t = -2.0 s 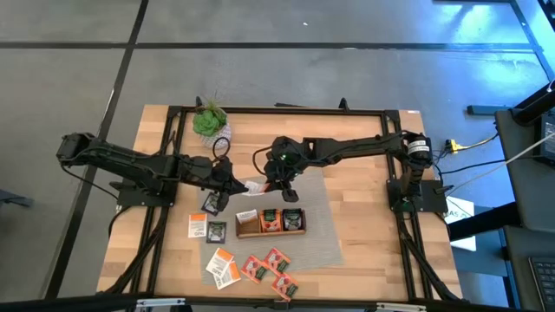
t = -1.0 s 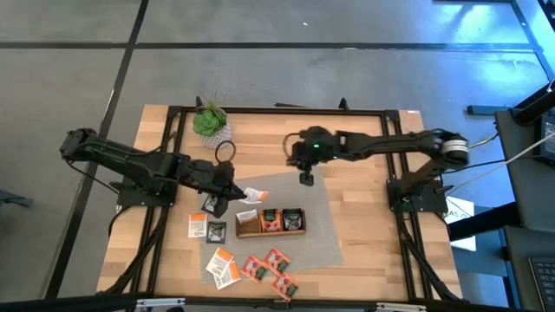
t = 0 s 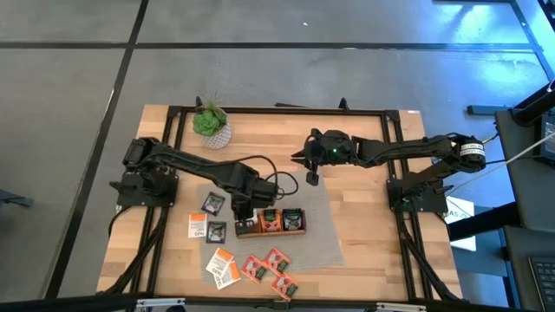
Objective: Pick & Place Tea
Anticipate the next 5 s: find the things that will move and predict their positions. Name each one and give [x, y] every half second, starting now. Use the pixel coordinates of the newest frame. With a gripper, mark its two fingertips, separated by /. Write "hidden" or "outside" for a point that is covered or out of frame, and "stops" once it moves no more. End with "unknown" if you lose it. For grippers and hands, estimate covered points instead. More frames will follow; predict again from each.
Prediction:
robot's left gripper: [245, 219]/[245, 219] [246, 210]/[246, 211] [245, 213]/[245, 213] [245, 214]/[245, 216] [239, 206]/[239, 210] [231, 192]/[232, 196] [212, 203]/[214, 206] [208, 209]/[210, 212] [209, 207]/[211, 210] [211, 206]/[213, 209] [214, 205]/[216, 208]
robot's right gripper: [291, 160]/[292, 157] [291, 160]/[292, 157] [291, 160]/[292, 157] [292, 160]/[292, 157] [292, 161]/[293, 158] [295, 163]/[295, 160] [294, 162]/[294, 159] [286, 163]/[286, 159] [276, 167]/[276, 164] [281, 184]/[281, 181] [285, 188]/[284, 185]

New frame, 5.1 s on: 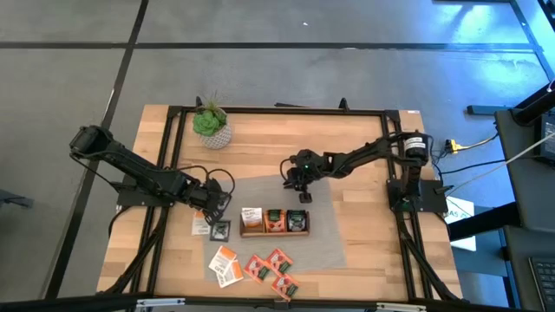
black tea packet: [220, 202] [224, 202] [232, 198] [242, 192] [245, 190] stops
robot's left gripper: [215, 205]/[217, 209] [217, 203]/[219, 206] [227, 199]/[229, 202] [237, 190]/[239, 193] [241, 187]/[243, 190] [234, 183]/[236, 187] stops
robot's right gripper: [284, 189]/[284, 186] [280, 188]/[279, 185] [280, 188]/[279, 185] [280, 188]/[279, 185] [279, 184]/[279, 181] [278, 183]/[278, 180] [278, 182]/[278, 180] [269, 179]/[268, 172] [266, 190]/[260, 177] [259, 189]/[253, 180] [252, 189]/[246, 181]

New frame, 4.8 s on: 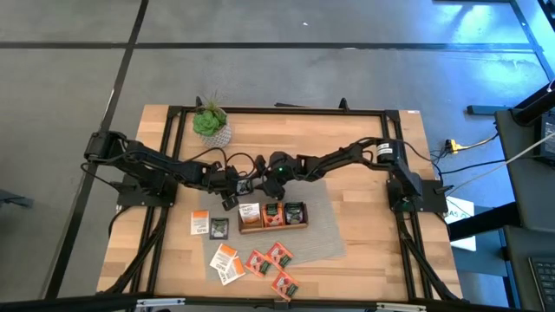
black tea packet: [245, 186] [245, 186] [244, 186] [242, 181] [240, 178] [242, 202] [239, 212] [237, 215] [237, 216] [236, 213] [238, 211]
robot's left gripper: [234, 186]/[235, 190] [234, 186]/[235, 190] [234, 187]/[235, 190] [239, 181]/[240, 185] [238, 182]/[240, 185] [240, 190]/[241, 197] [237, 204]/[236, 211] [236, 207]/[235, 214] [234, 211]/[233, 217] stops
robot's right gripper: [254, 188]/[248, 180] [252, 188]/[246, 181] [249, 183]/[249, 183] [248, 172]/[248, 172] [246, 178]/[246, 178] [247, 201]/[247, 201] [245, 215]/[245, 215] [244, 220]/[244, 220] [243, 215]/[243, 215] [243, 212]/[243, 212] [248, 204]/[244, 203]

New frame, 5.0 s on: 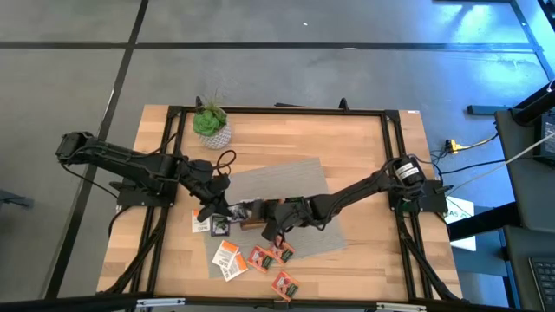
black tea packet: [237, 212] [248, 198] [255, 182] [256, 181] [257, 180] [264, 181] [279, 191] [294, 204] [295, 206] stops
robot's left gripper: [233, 215]/[232, 216] [245, 200]/[244, 201] [253, 184]/[253, 185] [257, 182]/[257, 183] [257, 182]/[257, 183] [258, 181]/[257, 184] [253, 182]/[253, 188] [251, 187]/[252, 192] [251, 187]/[251, 192] [249, 194]/[249, 198] [249, 194]/[249, 198]
robot's right gripper: [247, 205]/[243, 204] [271, 194]/[267, 185] [268, 175]/[267, 164] [267, 185]/[266, 175] [265, 182]/[264, 176] [266, 180]/[266, 180] [294, 188]/[294, 188] [302, 204]/[302, 204] [300, 205]/[300, 205] [300, 211]/[300, 211] [299, 213]/[298, 209]

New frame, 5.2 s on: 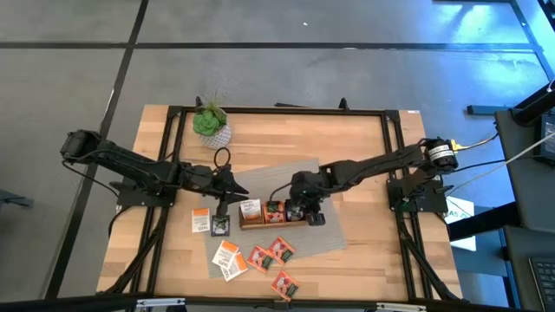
black tea packet: [220, 225] [220, 225] [220, 225] [220, 225] [220, 225] [220, 225] [220, 225] [220, 225] [219, 220] [218, 211] [218, 209]
white and orange tea packet: [201, 220] [201, 220] [201, 220] [201, 220] hidden hidden hidden [201, 220] [201, 215] [200, 204] [199, 201]
white and orange tea packet: [225, 254] [225, 254] [225, 254] [225, 254] [225, 254] [225, 254] [225, 254] [225, 254] [223, 249] [217, 241] [215, 238]
white and orange tea packet: [233, 266] [233, 266] [233, 266] [233, 266] [233, 266] [233, 266] [233, 266] [233, 266] [229, 262] [222, 254] [219, 251]
red tea packet: [260, 258] [260, 258] [260, 258] [260, 258] [260, 258] [260, 258] [260, 258] [260, 258] [257, 256] [250, 252] [247, 251]
red tea packet: [281, 250] [281, 250] [281, 250] [281, 250] [281, 250] [281, 250] [281, 250] [281, 250] [277, 249] [271, 249] [268, 250]
robot's left gripper: [249, 194]/[249, 198] [239, 206]/[239, 210] [225, 209]/[225, 212] [211, 220]/[213, 223] [209, 224]/[211, 228] [212, 221]/[214, 225] [213, 216]/[215, 220] [211, 211]/[214, 215] [211, 206]/[215, 209] [213, 195]/[216, 197] [215, 194]/[219, 197]
robot's right gripper: [300, 211]/[298, 204] [290, 195]/[288, 187] [281, 185]/[280, 177] [281, 187]/[279, 179] [277, 206]/[274, 198] [265, 205]/[262, 196] [272, 185]/[271, 177] [316, 193]/[316, 185] [317, 194]/[317, 187] [322, 208]/[322, 201] [304, 221]/[303, 212]

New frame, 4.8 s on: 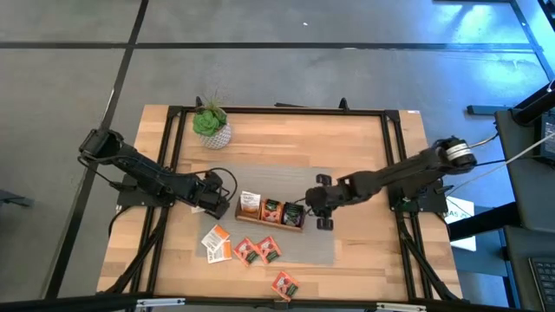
robot's left gripper: [215, 194]/[218, 197] [216, 194]/[219, 197] [216, 194]/[219, 198] [217, 195]/[220, 199] [246, 221]/[247, 225] [268, 255]/[268, 260] [276, 270]/[275, 276] [278, 277]/[277, 282] [280, 276]/[279, 281] [280, 276]/[279, 281] [279, 282]/[278, 287]
robot's right gripper: [311, 211]/[311, 203] [297, 242]/[296, 233] [299, 228]/[299, 220] [298, 219]/[299, 211] [292, 235]/[291, 227] [301, 266]/[297, 258] [305, 284]/[299, 278] [300, 285]/[294, 280] [300, 288]/[295, 284] [297, 286]/[297, 285] [302, 284]/[302, 284]

